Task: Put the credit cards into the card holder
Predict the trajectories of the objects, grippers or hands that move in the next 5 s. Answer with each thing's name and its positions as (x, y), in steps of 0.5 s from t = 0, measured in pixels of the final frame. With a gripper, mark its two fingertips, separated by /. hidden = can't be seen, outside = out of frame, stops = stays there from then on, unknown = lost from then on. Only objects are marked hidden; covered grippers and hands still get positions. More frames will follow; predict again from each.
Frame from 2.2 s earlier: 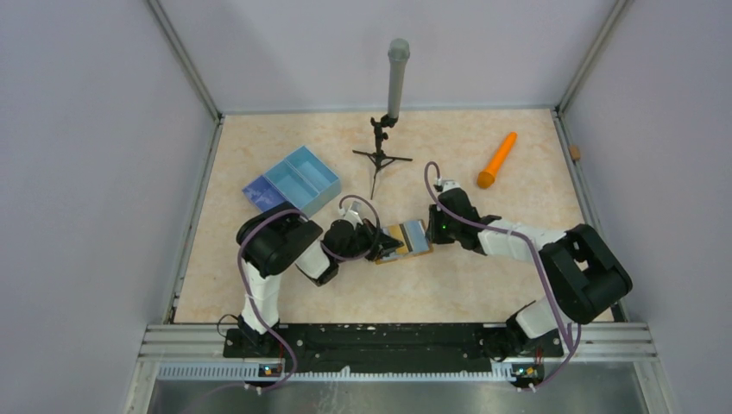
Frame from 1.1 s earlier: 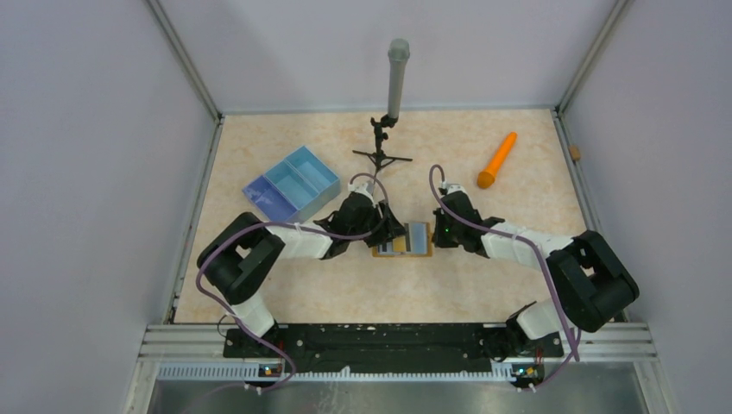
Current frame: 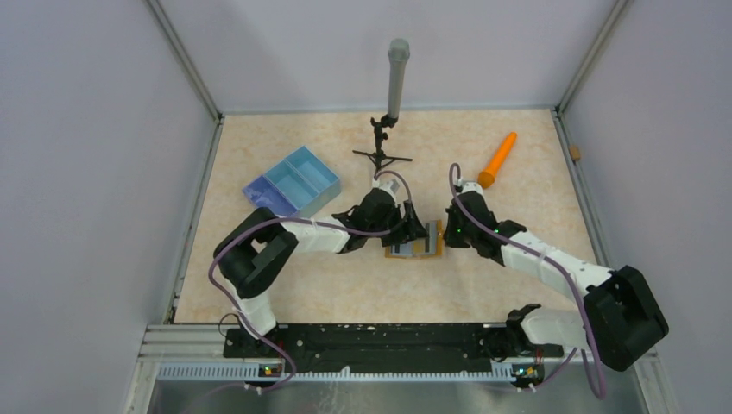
mustard yellow card holder: (414, 239) (413, 238) (410, 239) (409, 238) (409, 237) (409, 238) (408, 238) (407, 236) (406, 211) (401, 202) hidden
robot's left gripper: (408, 239)/(427, 234) (382, 244)/(397, 239) (377, 245)/(389, 240) (372, 227)/(394, 224) (380, 225)/(405, 224) (383, 231)/(408, 232) (388, 237)/(400, 237) (391, 236)/(398, 236) (370, 226)/(394, 225) (388, 186)/(414, 179) (397, 195)/(416, 189)
robot's right gripper: (445, 236)/(446, 236) (433, 227)/(434, 227) (402, 236)/(409, 236) (407, 217)/(428, 216) (426, 235)/(441, 238) (410, 245)/(425, 246) (414, 247)/(426, 250) (409, 246)/(415, 249) (414, 224)/(414, 224) (413, 214)/(414, 214) (412, 221)/(413, 221)

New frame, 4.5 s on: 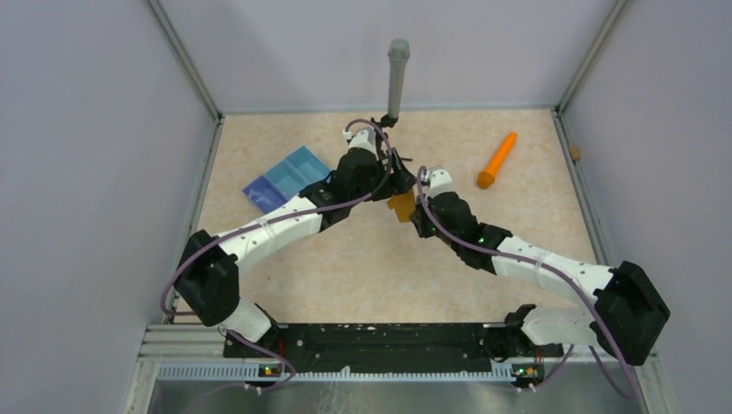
mustard yellow card holder: (401, 202) hidden hidden (391, 216) (396, 227) (392, 224) (392, 225) (393, 229) (392, 229) (393, 227) (390, 239)
robot's left gripper: (389, 186)/(415, 179) (397, 196)/(416, 190) (402, 199)/(404, 199) (388, 199)/(389, 199) (393, 212)/(394, 212) (393, 207)/(397, 207) (396, 209)/(397, 209) (397, 209)/(397, 209) (396, 209)/(397, 210) (392, 223)/(398, 227) (391, 238)/(392, 238)
robot's right gripper: (413, 214)/(413, 214) (412, 222)/(413, 221) (398, 228)/(424, 215) (410, 217)/(435, 210) (405, 233)/(408, 232) (402, 230)/(402, 230) (398, 232)/(407, 229) (404, 246)/(410, 238) (399, 240)/(399, 239) (399, 238)/(399, 237) (415, 229)/(423, 222)

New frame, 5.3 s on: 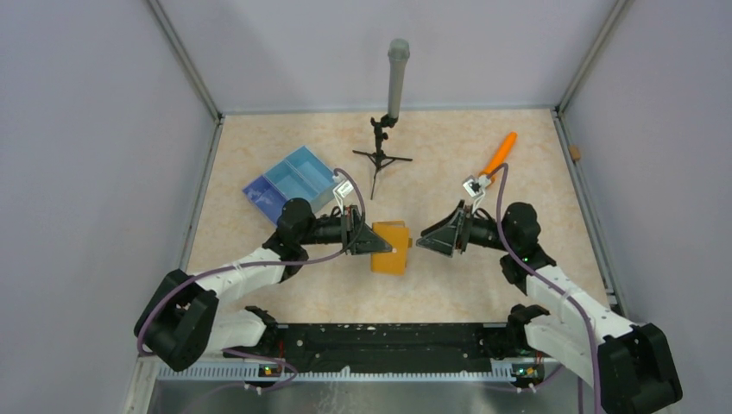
mustard yellow card holder: (390, 248) (388, 252) (386, 245) (381, 249) (377, 252) (377, 252) (377, 253) (378, 253) (383, 258) (384, 264) (384, 264)
robot's left gripper: (391, 245)/(391, 246) (390, 250)/(390, 250) (386, 243)/(387, 243) (378, 249)/(381, 249) (378, 251)/(380, 250) (378, 251)/(380, 251) (377, 252)/(380, 252) (376, 252)/(379, 252) (382, 261)/(385, 260) stops
robot's right gripper: (417, 240)/(421, 232) (405, 246)/(409, 240) (413, 244)/(423, 239) (402, 245)/(411, 243) (390, 245)/(398, 243) (390, 246)/(394, 245) (393, 247)/(394, 247) (394, 247)/(394, 247) (391, 259)/(391, 259) stops

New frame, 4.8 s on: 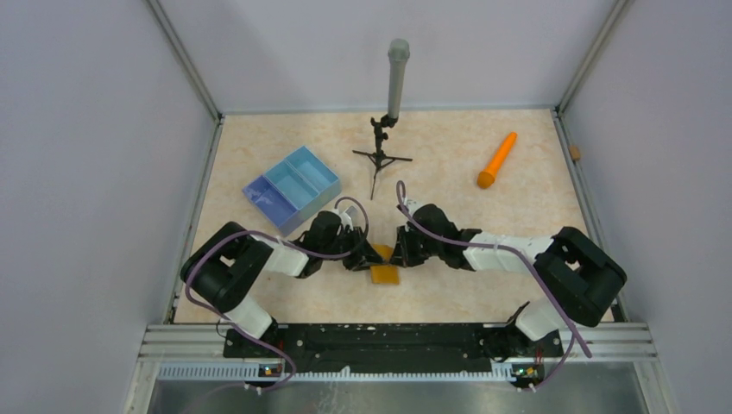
mustard yellow card holder: (384, 264) (383, 264) (383, 264) (383, 265) (380, 267) (373, 272) stops
robot's left gripper: (384, 264)/(386, 262) (383, 264)/(385, 262) (383, 264)/(385, 262) (383, 264)/(385, 262) (381, 265)/(384, 263) (374, 262)/(384, 255) (366, 268)/(372, 264) stops
robot's right gripper: (388, 263)/(389, 263) (386, 263)/(387, 263) (385, 264)/(386, 264) (385, 264)/(385, 264) (385, 265)/(385, 265) (379, 271)/(379, 271) stops

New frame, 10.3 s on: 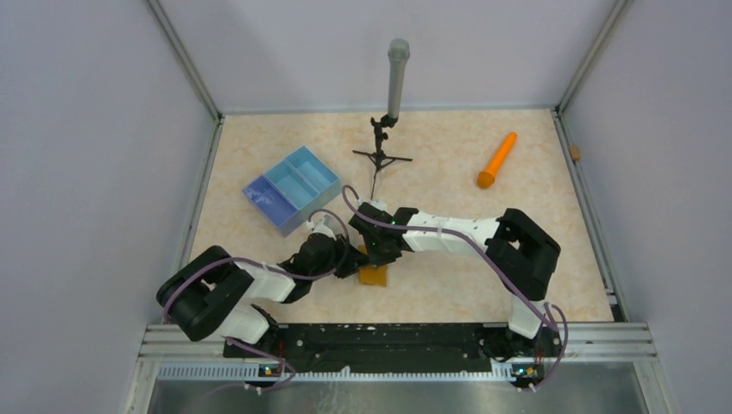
robot's right gripper: (374, 266)/(374, 266) (374, 267)/(374, 267) (373, 266)/(374, 266) (369, 267)/(374, 267) (368, 263)/(375, 262) (375, 253)/(380, 252) (379, 257)/(384, 257) stops

